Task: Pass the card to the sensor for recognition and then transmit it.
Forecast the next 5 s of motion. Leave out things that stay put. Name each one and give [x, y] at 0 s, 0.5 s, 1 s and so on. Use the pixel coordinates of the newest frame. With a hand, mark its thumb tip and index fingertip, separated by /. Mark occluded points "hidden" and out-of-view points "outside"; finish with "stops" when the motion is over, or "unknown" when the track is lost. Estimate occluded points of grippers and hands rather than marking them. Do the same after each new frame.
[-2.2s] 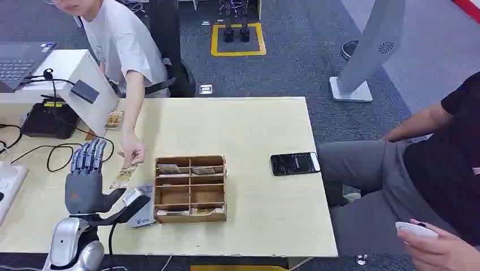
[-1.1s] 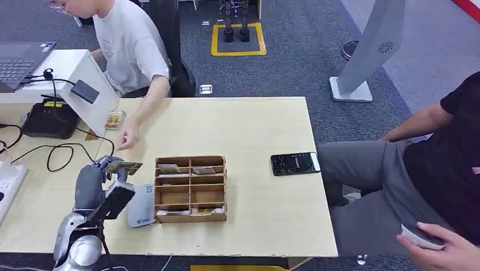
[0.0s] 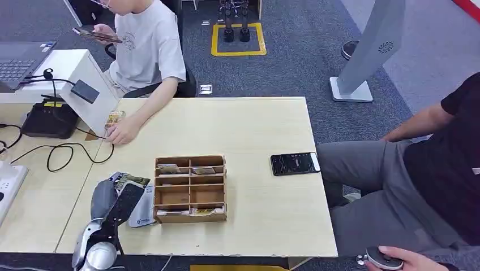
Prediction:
gold patterned card: [133, 182] [132, 184] [133, 187] [133, 191] [132, 193] [134, 188] [120, 158] [116, 126] [124, 119] [115, 109] [113, 111]
white handheld controller: [385, 261] [377, 260] [369, 262] [365, 264] [365, 266] [393, 240] [382, 209] [358, 189] [374, 188] [446, 178] [460, 181]
dark smartphone: [97, 35] [96, 37] [95, 39] [94, 41] [94, 43] [94, 43] [100, 53] [105, 63] [101, 53] [93, 39] [91, 33]
five-fingered robot hand: [129, 185]/[124, 175] [127, 187]/[123, 177] [128, 189]/[124, 180] [129, 195]/[123, 184] [129, 198]/[124, 186] [132, 190]/[125, 182] [118, 158]/[110, 153] [115, 128]/[111, 120] [122, 127]/[119, 113] [147, 155]/[134, 116] [160, 181]/[156, 139]
right hand of person in white, as seen in image: [107, 133]/[107, 138] [108, 123]/[105, 134] [105, 123]/[103, 135] [103, 120]/[102, 131] [101, 116]/[101, 127] [101, 116]/[99, 127] [103, 115]/[102, 122] [111, 110]/[116, 121] [121, 115]/[124, 123] [114, 111]/[116, 117] [111, 112]/[111, 119]
left hand of person in white, as seen in image: [95, 27]/[88, 37] [93, 29]/[88, 38] [91, 33]/[89, 40] [91, 36]/[90, 44] [91, 34]/[89, 44] [92, 34]/[89, 45] [91, 43]/[92, 54] [94, 53]/[97, 63] [95, 46]/[93, 55] [90, 31]/[89, 41] [90, 26]/[88, 36]
hand of person in black: [379, 249]/[365, 262] [371, 248]/[358, 262] [363, 250]/[352, 265] [359, 252]/[349, 267] [359, 255]/[350, 269] [391, 228]/[371, 238] [384, 199]/[360, 205] [362, 183]/[340, 183] [379, 181]/[355, 181] [450, 171]/[424, 171] [464, 173]/[438, 174]

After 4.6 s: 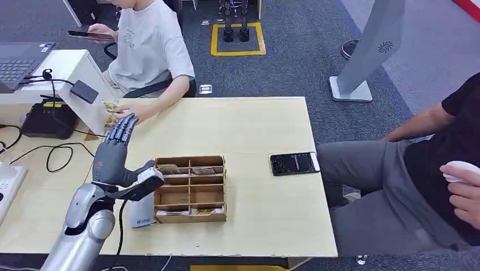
gold patterned card: [113, 107] [113, 111] [113, 116] [113, 118] stops
white handheld controller: [463, 176] [459, 182] [456, 187] [459, 186] [460, 184] [452, 182] [445, 183] [437, 185] [433, 187] stops
five-fingered robot hand: [153, 162]/[137, 117] [161, 186]/[160, 145] [169, 209]/[184, 173] [167, 219]/[186, 181] [164, 225]/[184, 184] [167, 230]/[187, 188] [172, 230]/[191, 188] [177, 229]/[194, 187] [180, 227]/[195, 186] [180, 225]/[194, 183] [179, 223]/[194, 182]
right hand of person in white, as seen in image: [112, 110]/[114, 115] [110, 113]/[110, 119] [109, 115]/[106, 123] [109, 116]/[105, 125] [110, 115]/[105, 125] [110, 114]/[107, 123] [109, 115]/[107, 125] stops
hand of person in black: [467, 168]/[440, 168] [464, 174]/[437, 176] [461, 180]/[434, 183] [464, 179]/[436, 182] [465, 177]/[438, 178] [458, 175]/[431, 177] [450, 177]/[424, 179] [442, 179]/[418, 181] [438, 180]/[413, 182] [437, 182]/[412, 184] [438, 184]/[414, 187]

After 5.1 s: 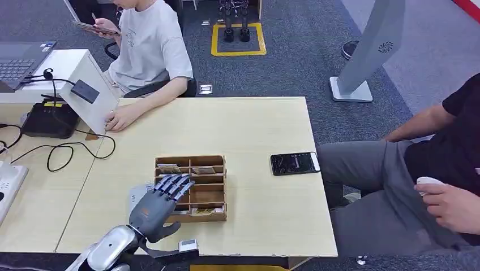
white handheld controller: [432, 189] [432, 189] [434, 187] [441, 183] [448, 188] [456, 195] [468, 191] [476, 187] [466, 183] [447, 186] [440, 189]
five-fingered robot hand: [179, 223]/[194, 182] [178, 217]/[187, 196] [177, 214]/[182, 203] [178, 219]/[186, 194] [174, 221]/[186, 177] [162, 213]/[172, 167] [155, 216]/[165, 170] [148, 222]/[159, 176] [145, 238]/[163, 194] [161, 231]/[178, 188] [166, 228]/[180, 185]
hand of person in black: [438, 184]/[415, 187] [438, 184]/[415, 187] [440, 182]/[416, 184] [446, 177]/[420, 179] [453, 182]/[426, 184] [460, 188]/[434, 192] [471, 184]/[449, 187] [478, 180]/[459, 183] [470, 177]/[444, 179] [451, 180]/[426, 181] [445, 183]/[421, 184]

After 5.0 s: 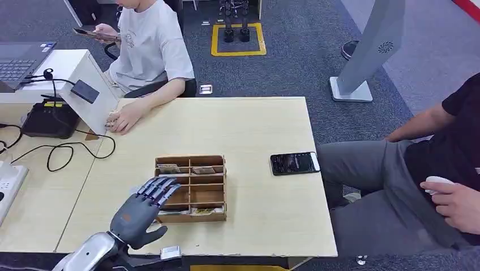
brown patterned card: [174, 210] [174, 210] [174, 210] [174, 210] [174, 210] [173, 211] [173, 213] [172, 215] [124, 168] [76, 122] [94, 110]
white handheld controller: [440, 189] [436, 192] [436, 192] [434, 192] [433, 193] hidden hidden hidden hidden [413, 192] [411, 195]
dark smartphone: [97, 35] [98, 35] [98, 35] [98, 37] [98, 39] [98, 40] [99, 41] [99, 42] [103, 54] [107, 66] [106, 67]
five-fingered robot hand: [166, 228]/[180, 185] [167, 231]/[181, 187] [168, 230]/[181, 187] [170, 230]/[182, 187] [171, 231]/[183, 188] [171, 228]/[182, 193] [171, 223]/[180, 203] [172, 219]/[178, 212] [127, 172]/[128, 163] [82, 125]/[79, 114] [97, 112]/[95, 102]
right hand of person in white, as seen in image: [108, 119]/[111, 130] [107, 117]/[110, 127] [107, 118]/[109, 128] [108, 119]/[108, 128] [108, 118]/[107, 128] [108, 118]/[106, 128] [109, 116]/[106, 128] [109, 115]/[106, 127] [110, 110]/[107, 124] [110, 104]/[109, 120] [108, 107]/[106, 119]
left hand of person in white, as seen in image: [95, 28]/[93, 37] [96, 27]/[93, 37] [96, 27]/[93, 37] [96, 29]/[93, 38] [96, 31]/[93, 40] [95, 32]/[94, 42] [95, 33]/[94, 43] [95, 34]/[95, 44] [97, 45]/[98, 56] [98, 56]/[101, 67] [95, 57]/[99, 68]
hand of person in black: [445, 183]/[421, 184] [441, 186]/[416, 189] [441, 186]/[416, 188] [439, 187]/[414, 188] [439, 188]/[416, 190] outside outside outside outside [425, 182]/[391, 192] [423, 185]/[388, 194]

